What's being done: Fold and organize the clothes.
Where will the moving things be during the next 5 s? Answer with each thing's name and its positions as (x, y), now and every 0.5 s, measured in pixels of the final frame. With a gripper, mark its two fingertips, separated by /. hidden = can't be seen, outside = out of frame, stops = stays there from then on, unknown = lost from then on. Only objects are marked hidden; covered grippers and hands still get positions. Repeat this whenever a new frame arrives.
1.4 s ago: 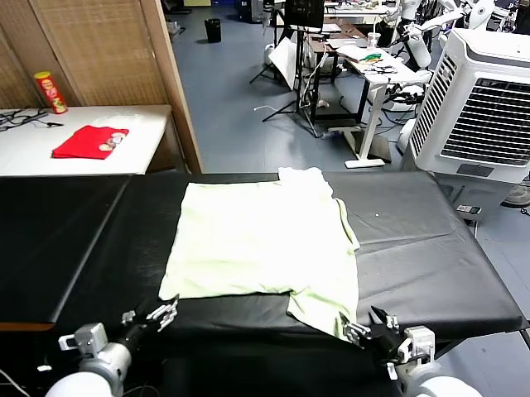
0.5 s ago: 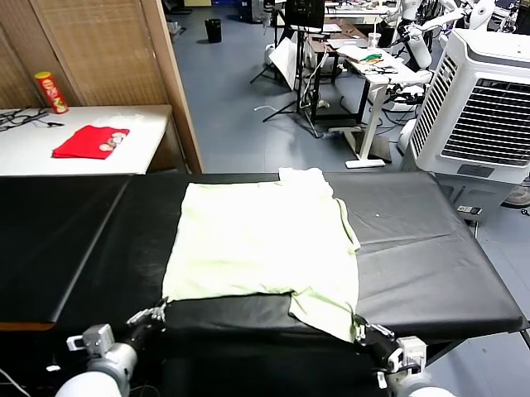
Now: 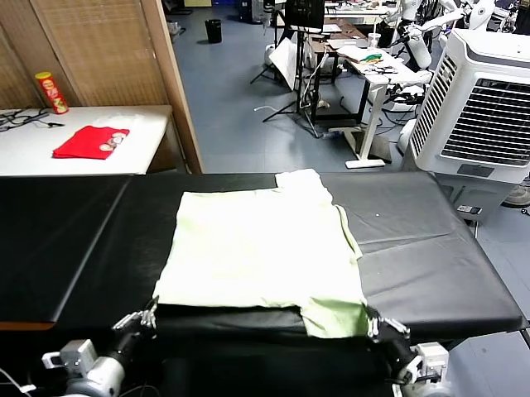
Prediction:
light green shirt: (266, 251) (264, 242) (262, 233) (261, 228) (261, 228) (260, 231) (258, 247) (257, 260) stops
robot's left gripper: (158, 294)/(161, 293) (162, 260)/(164, 259) (166, 250)/(169, 250) (154, 265)/(182, 262) (160, 276)/(185, 272) (165, 277)/(167, 277) (154, 304)/(157, 304) (137, 299)/(167, 300) (150, 235)/(179, 231) (169, 216)/(194, 212) (169, 216)/(187, 213)
robot's right gripper: (363, 283)/(360, 283) (354, 236)/(351, 236) (339, 223)/(332, 225) (354, 249)/(326, 257) (349, 263)/(335, 266) (349, 272)/(347, 273) (351, 303)/(349, 304) (368, 264)/(336, 272) (355, 195)/(326, 199) (340, 197)/(314, 200) (328, 200)/(308, 203)

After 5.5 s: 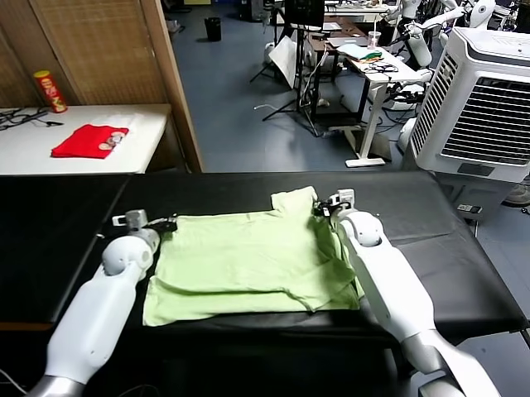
light green shirt: (257, 260) (255, 260) (253, 270) (253, 280) (253, 280) (253, 280) (251, 280) (249, 279) (247, 278) (246, 281) (244, 282)
robot's left gripper: (175, 218)/(177, 218) (163, 212)/(165, 212) (150, 240)/(152, 240) (150, 267)/(153, 268) (152, 283)/(155, 283) (136, 264)/(167, 265) (144, 259)/(172, 256) (154, 261)/(162, 260) (154, 256)/(156, 255) (133, 257)/(159, 254) (137, 285)/(166, 280)
robot's right gripper: (316, 194)/(314, 194) (326, 197)/(324, 198) (340, 218)/(338, 219) (340, 250)/(338, 251) (344, 260)/(334, 264) (360, 228)/(331, 235) (338, 226)/(315, 231) (332, 233)/(323, 235) (331, 235)/(328, 235) (352, 239)/(323, 244) (352, 242)/(323, 247)

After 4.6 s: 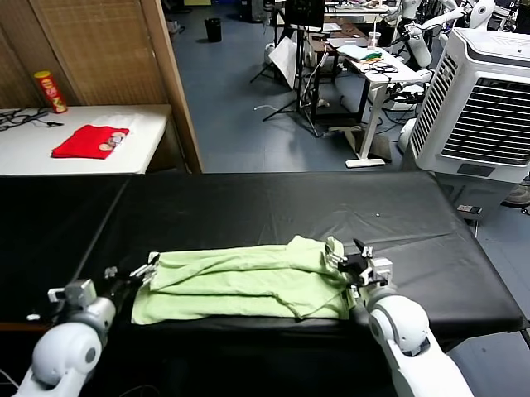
light green shirt: (246, 282) (244, 282) (241, 281) (214, 279) (203, 277) (219, 277) (223, 277) (224, 278) (226, 278) (227, 278) (190, 270)
robot's left gripper: (131, 261)/(160, 258) (140, 286)/(167, 282) (153, 285)/(157, 284) (78, 270)/(82, 270) (174, 267)/(177, 267) (242, 263)/(245, 263) (250, 263)/(257, 262) (209, 256)/(236, 254) (171, 264)/(197, 259) (175, 277)/(194, 265) (180, 271)/(182, 269)
robot's right gripper: (353, 240)/(324, 245) (352, 241)/(322, 247) (350, 243)/(321, 248) (351, 245)/(321, 250) (361, 252)/(330, 256) (364, 257)/(333, 261) (345, 251)/(315, 257) (295, 248)/(267, 261) (290, 246)/(261, 260) (300, 238)/(270, 249) (305, 238)/(274, 249)

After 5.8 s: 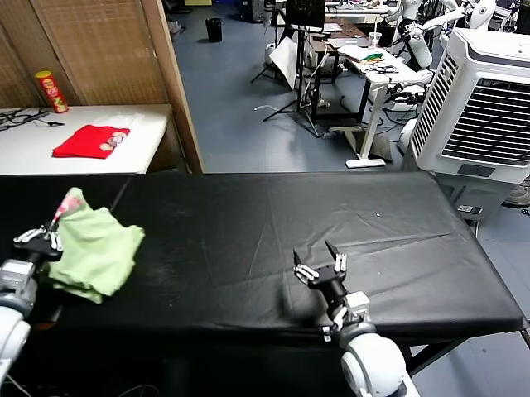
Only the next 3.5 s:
light green shirt: (93, 249) (128, 253) (172, 265) (181, 267) (190, 267) (217, 266) (223, 265) (223, 265)
robot's left gripper: (54, 223)/(58, 223) (143, 240)/(146, 241) (214, 252)/(231, 257) (201, 245)/(233, 253) (180, 243)/(214, 251) (170, 251)/(205, 256) (150, 281)/(186, 283) (132, 326)/(169, 325)
robot's right gripper: (324, 244)/(292, 252) (328, 252)/(296, 260) (309, 263)/(280, 271) (253, 274)/(226, 281) (235, 278)/(232, 279) (288, 252)/(278, 257) (346, 271)/(312, 282) (369, 329)/(331, 335)

